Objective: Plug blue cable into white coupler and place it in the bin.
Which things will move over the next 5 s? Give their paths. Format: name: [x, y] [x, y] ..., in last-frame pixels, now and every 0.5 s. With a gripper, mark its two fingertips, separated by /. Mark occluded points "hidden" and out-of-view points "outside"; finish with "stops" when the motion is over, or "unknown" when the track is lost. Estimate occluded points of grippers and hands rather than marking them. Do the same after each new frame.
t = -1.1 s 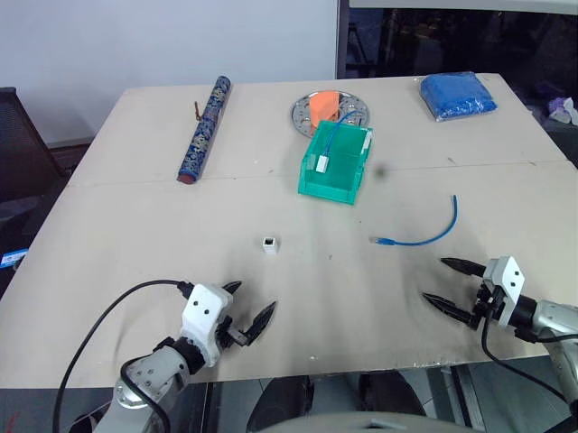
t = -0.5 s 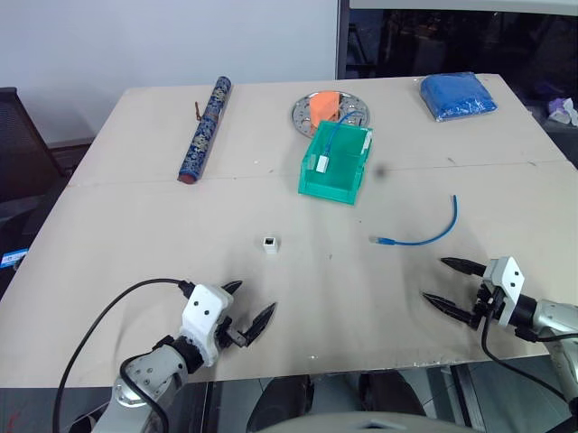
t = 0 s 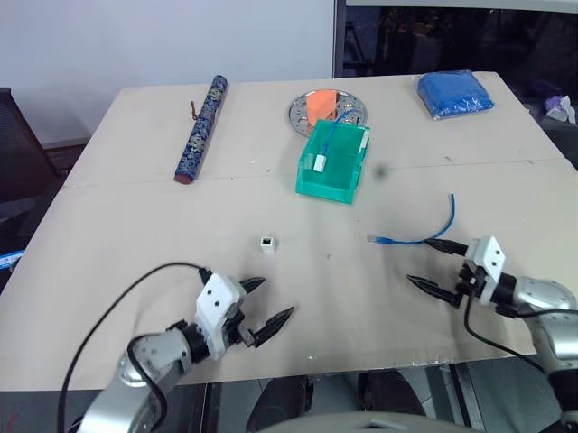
blue ethernet cable: [424, 235] [423, 236] [397, 244] [374, 249] [373, 250] [373, 251] [372, 253] [390, 206] [402, 158] [407, 148] [411, 159]
left gripper: [266, 279]/[294, 307] [283, 249]/[301, 295] [280, 249]/[297, 294] [289, 240]/[303, 282] [310, 230]/[316, 269] [322, 244]/[322, 273] [325, 258]/[326, 264] [350, 220]/[352, 226] [363, 188]/[364, 192] [351, 187]/[356, 200] [293, 209]/[316, 229]
right gripper: [406, 275]/[423, 240] [370, 257]/[378, 230] [347, 256]/[350, 244] [346, 266]/[353, 241] [382, 278]/[399, 241] [387, 287]/[405, 250] [388, 289]/[406, 250] [373, 251]/[388, 224] [362, 189]/[372, 177] [365, 174]/[368, 171] [374, 184]/[377, 181]

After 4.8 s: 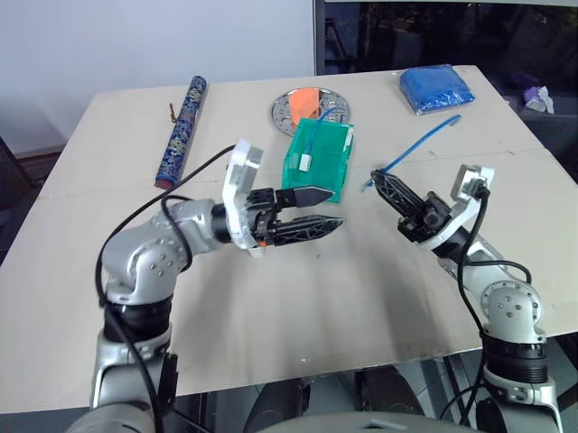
blue ethernet cable: [408, 151] [415, 172] [408, 179] [405, 181] [396, 182] [358, 178] [355, 190] [352, 201] [345, 204] [356, 155] [335, 91]
white coupler: [256, 249] [261, 246] [264, 245] [264, 245] [285, 244] [333, 262] [334, 264] [334, 267] [332, 266] [331, 223] [319, 165]
left gripper: [334, 192]/[345, 220] [231, 235]/[272, 242] [242, 255]/[278, 259] [254, 238]/[289, 244] [284, 238]/[297, 240] [340, 257]/[343, 271] [340, 260]/[343, 274] [340, 263]/[342, 276] [338, 263]/[341, 275] [324, 244]/[333, 268] [268, 185]/[297, 208]
right gripper: [371, 173]/[375, 170] [377, 201]/[381, 198] [373, 208]/[377, 205] [368, 211]/[372, 207] [360, 219]/[364, 215] [336, 232]/[339, 224] [335, 246]/[336, 237] [334, 260]/[333, 250] [329, 259]/[330, 251] [329, 211]/[333, 202] [315, 146]/[320, 139]

